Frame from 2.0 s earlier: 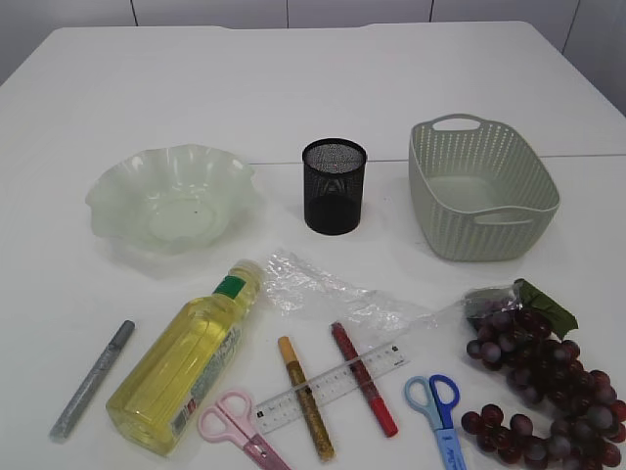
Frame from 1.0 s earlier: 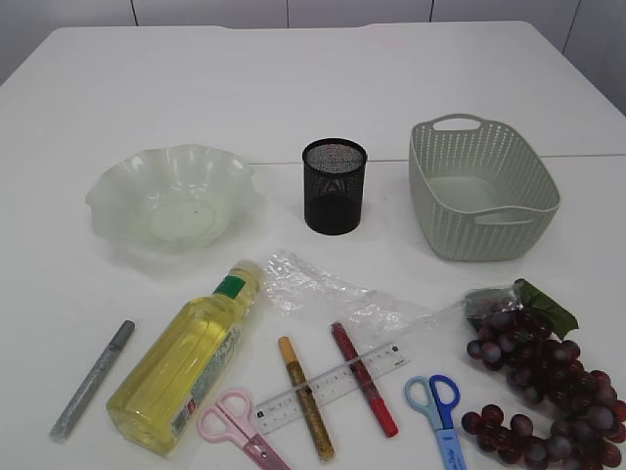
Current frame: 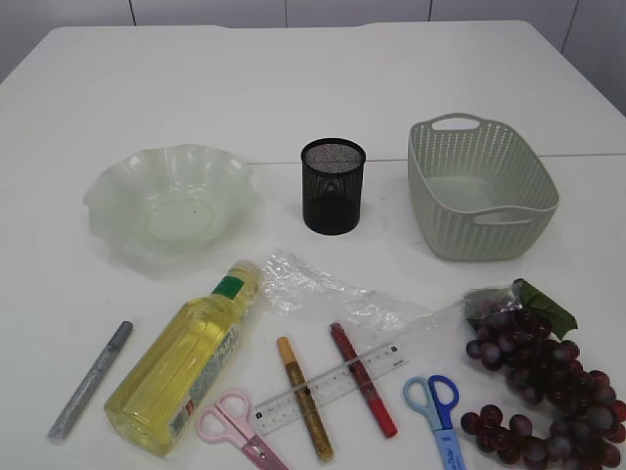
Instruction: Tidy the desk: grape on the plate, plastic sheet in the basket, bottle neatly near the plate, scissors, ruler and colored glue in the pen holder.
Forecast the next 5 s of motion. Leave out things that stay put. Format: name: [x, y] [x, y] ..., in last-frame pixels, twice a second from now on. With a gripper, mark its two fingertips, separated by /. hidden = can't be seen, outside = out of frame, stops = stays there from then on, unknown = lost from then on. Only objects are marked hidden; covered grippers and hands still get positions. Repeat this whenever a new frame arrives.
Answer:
bunch of purple grapes: [550, 382] [550, 382] [551, 382] [552, 383] [565, 381] [585, 373] [598, 346] [558, 319] [486, 281] [451, 239] [442, 207]
clear plastic sheet: [383, 304] [383, 304] [383, 304] [383, 304] [386, 305] [390, 307] [392, 309] [395, 313] [397, 314] stops
robot's left gripper: outside outside outside outside outside outside outside outside outside/[1, 315] [77, 156]/[77, 90] [191, 157]/[186, 77]
robot's right gripper: outside [607, 396]/outside [569, 410]/outside [556, 428]/[612, 423] [585, 429]/[596, 428] [624, 405]/outside outside [594, 338]/[604, 337] [472, 261]/[481, 261] [413, 216]/[419, 218] [400, 191]/[406, 193]

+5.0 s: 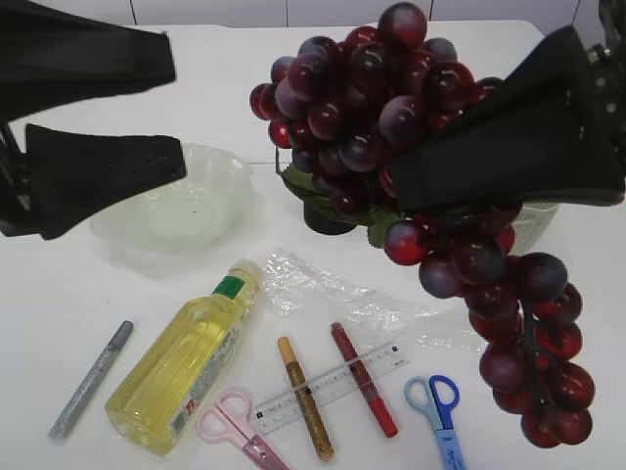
bunch of purple grapes: [442, 208] [441, 205] [457, 217] [455, 240] [442, 201] [437, 180] [409, 170] [373, 180] [346, 172] stops
robot's left gripper: [180, 153]/[173, 71] [270, 112]/[278, 24] [325, 137]/[339, 37] [323, 173]/[341, 84] [286, 220]/[317, 208] [290, 191]/[311, 222] [315, 154]/[329, 189] [309, 138]/[330, 169] [303, 132]/[330, 158] [310, 134]/[324, 147] [313, 137]/[313, 138]
robot's right gripper: [400, 192]/[407, 194] [400, 188]/[406, 190] [402, 191]/[408, 192] [402, 188]/[408, 190] [389, 133]/[396, 138] [382, 86]/[388, 96] [360, 93]/[367, 102] [302, 87]/[310, 99] [268, 51]/[277, 64] [268, 55]/[277, 68] [274, 69]/[283, 81]

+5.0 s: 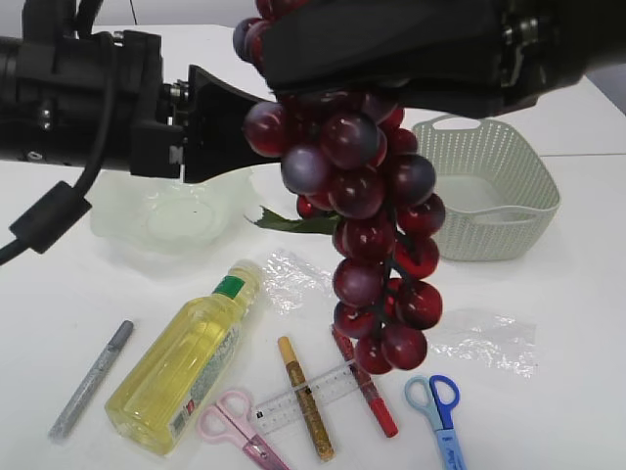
bunch of purple grapes: [348, 176] [347, 178] [337, 204] [288, 171] [239, 138] [201, 123] [171, 119] [144, 117] [162, 148] [180, 178] [180, 178]
robot's left gripper: [313, 137]/[313, 138] [289, 120]/[290, 121] [274, 106]/[274, 107] [272, 90]/[272, 91] [233, 60]/[234, 60] [120, 29]/[121, 29] [102, 11]/[102, 11] [122, 76]/[123, 76] [122, 121]/[133, 121] [107, 120]/[146, 123] [120, 165]/[154, 171]
robot's right gripper: [274, 69]/[283, 81] [285, 95]/[294, 104] [279, 101]/[318, 132] [277, 100]/[319, 133] [363, 211]/[405, 214] [517, 285]/[561, 264] [556, 274]/[603, 251] stops

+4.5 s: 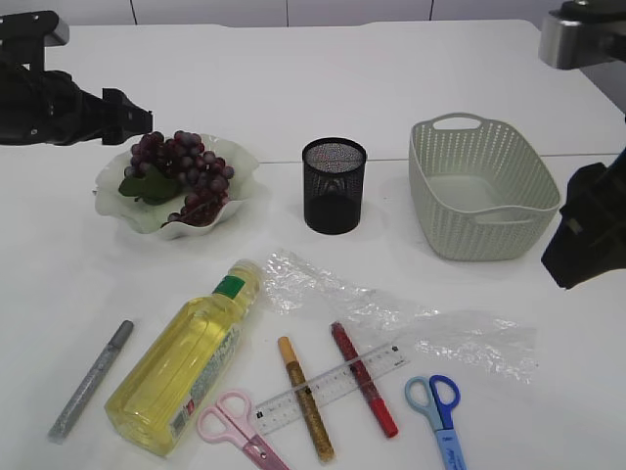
robot's left gripper: [106, 121]/[146, 123] [122, 164]/[156, 169] [41, 176]/[82, 180] outside/[26, 273] outside stops
robot's right gripper: [556, 274]/[604, 252] [556, 274]/[604, 252] [555, 274]/[603, 252] [518, 309]/[559, 281] [455, 360]/[481, 326] [448, 364]/[470, 329] [436, 373]/[463, 329] [439, 367]/[463, 326] [445, 345]/[449, 339] [440, 339]/[452, 322] [433, 374]/[462, 332]

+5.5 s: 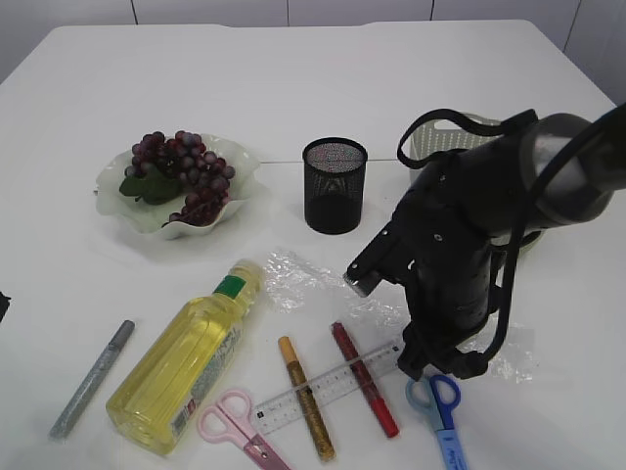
clear plastic sheet: [401, 316] [417, 298] [413, 288] [400, 228] [458, 122] [452, 133] [446, 144] [459, 147] stops
robot's left gripper: outside outside outside outside outside outside/[1, 311] outside/[1, 311] outside/[1, 311] outside/[1, 311] outside/[6, 309] outside/[10, 316]
robot's right gripper: [443, 365]/[467, 330] [454, 343]/[454, 342] [449, 309]/[449, 309] [454, 259]/[454, 259] [511, 163]/[511, 163] [510, 121]/[510, 121] [467, 176]/[467, 176] [457, 195]/[477, 192] [458, 159]/[507, 151] [492, 125]/[551, 121] [549, 213]/[619, 211]

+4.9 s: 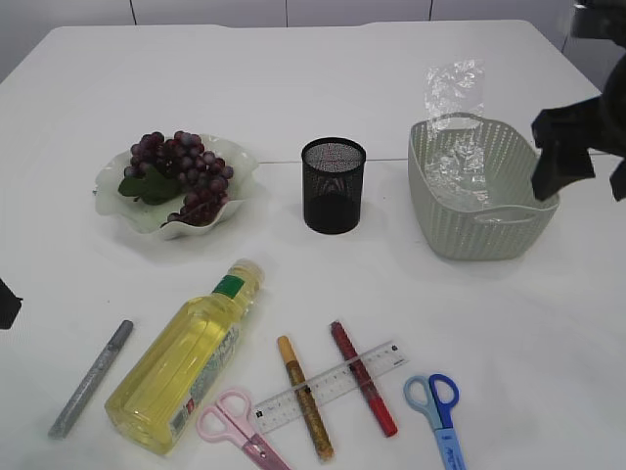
bottle of yellow liquid: [184, 362] [184, 362] [184, 362] [184, 362] [184, 362] [184, 362] [184, 362] [182, 361] [185, 339] [193, 294] [204, 249]
robot's left gripper: outside/[9, 317] [10, 273]/[53, 282] [110, 302]/[151, 320] [137, 331]/[184, 352] [164, 343]/[213, 363] [148, 350]/[203, 375] [154, 366]/[209, 388] [160, 372]/[209, 393] [163, 373]/[199, 390] [155, 354]/[188, 376] [191, 259]/[224, 279]
robot's right gripper: [543, 195]/[612, 194] [516, 338]/[585, 319] [554, 359]/[622, 333] [552, 356]/[621, 330] [549, 354]/[618, 328] [548, 351]/[616, 325] [549, 351]/[617, 325] [550, 350]/[618, 324] [555, 347]/[623, 319] stops

